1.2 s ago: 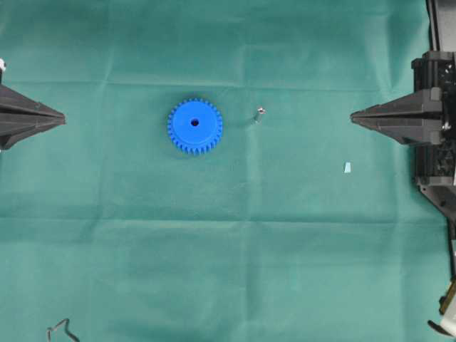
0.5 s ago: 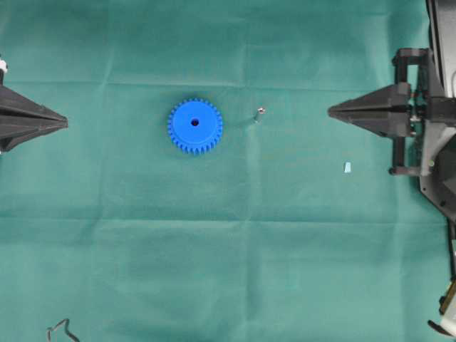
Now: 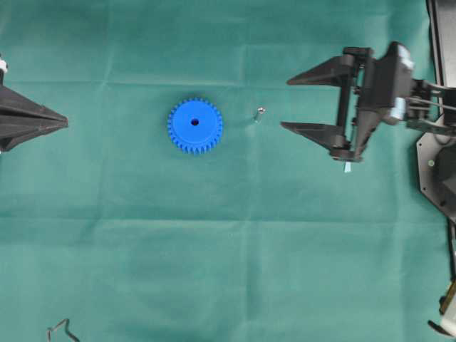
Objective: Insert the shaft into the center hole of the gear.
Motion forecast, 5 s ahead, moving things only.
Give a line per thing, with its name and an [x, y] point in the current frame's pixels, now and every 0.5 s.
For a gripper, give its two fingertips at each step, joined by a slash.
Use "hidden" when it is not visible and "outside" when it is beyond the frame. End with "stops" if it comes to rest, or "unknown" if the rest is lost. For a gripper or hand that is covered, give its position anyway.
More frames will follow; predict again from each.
small metal shaft: [259, 114] [259, 114] [259, 114] [259, 114] [260, 111] [257, 103] [237, 102] [220, 106] [203, 110] [191, 114] [193, 113]
robot's right gripper: [283, 125]/[290, 77] [259, 116]/[273, 78] [250, 117]/[264, 86] [253, 110]/[256, 103] [253, 109]/[256, 102] [256, 103]/[259, 95] [223, 104]/[226, 95] [187, 105]/[189, 97] [184, 114]/[187, 106] [182, 115]/[185, 107] [186, 112]/[188, 104]

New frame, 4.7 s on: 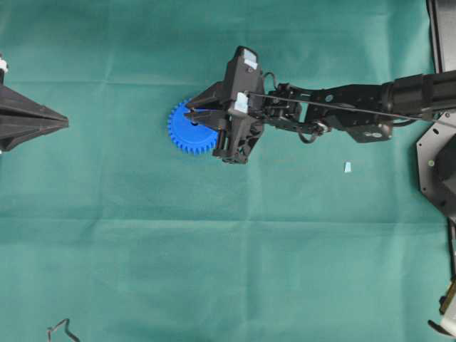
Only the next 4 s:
robot's right gripper: [185, 114]/[187, 106] [186, 113]/[189, 105] [185, 114]/[188, 106] [183, 113]/[186, 105] [184, 115]/[186, 107] [185, 121]/[188, 113] [184, 124]/[190, 109] [178, 132]/[192, 95] [194, 113]/[207, 68]

